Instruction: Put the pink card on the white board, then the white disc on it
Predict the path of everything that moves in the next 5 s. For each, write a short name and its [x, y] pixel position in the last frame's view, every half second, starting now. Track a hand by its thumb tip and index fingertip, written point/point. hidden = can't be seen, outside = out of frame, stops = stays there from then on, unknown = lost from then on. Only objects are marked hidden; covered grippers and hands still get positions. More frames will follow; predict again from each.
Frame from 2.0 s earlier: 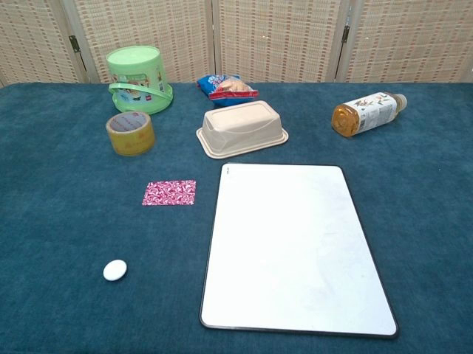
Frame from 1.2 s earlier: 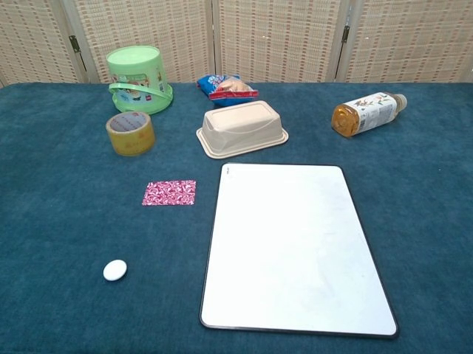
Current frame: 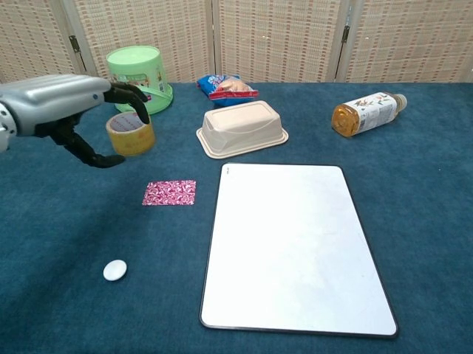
pink patterned card: [169, 192] [169, 192] [169, 192] [169, 192] [169, 193] [170, 193] [173, 191] [200, 189] [243, 199] [266, 217] [269, 223]
silver and black robot hand: [123, 159]/[146, 122] [156, 187]/[178, 152] [162, 200]/[183, 166] [164, 207]/[183, 174] [166, 209]/[182, 180] [167, 208]/[181, 181] [169, 205]/[183, 178] [194, 203]/[210, 175] [234, 213]/[254, 185] [252, 220]/[277, 186] [223, 221]/[251, 185]

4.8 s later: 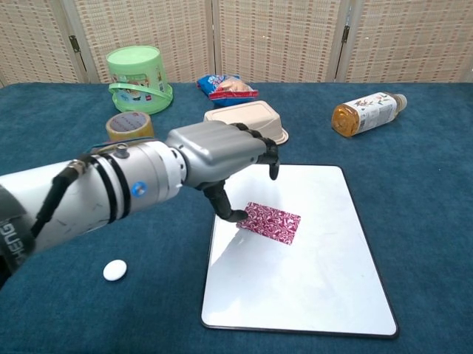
white disc: [115, 270] [115, 270] [115, 270] [115, 270] [115, 270] [116, 271] [130, 253] [185, 212] [256, 198] [274, 208] [273, 219]
silver and black robot hand: [246, 215]/[273, 178] [178, 233]/[208, 199] [122, 257]/[152, 225] [106, 277]/[133, 248] [105, 280]/[127, 257] [106, 280]/[124, 262] [121, 262]/[138, 244] [176, 221]/[192, 202] [248, 206]/[262, 187] [268, 215]/[279, 198] [268, 221]/[282, 201]

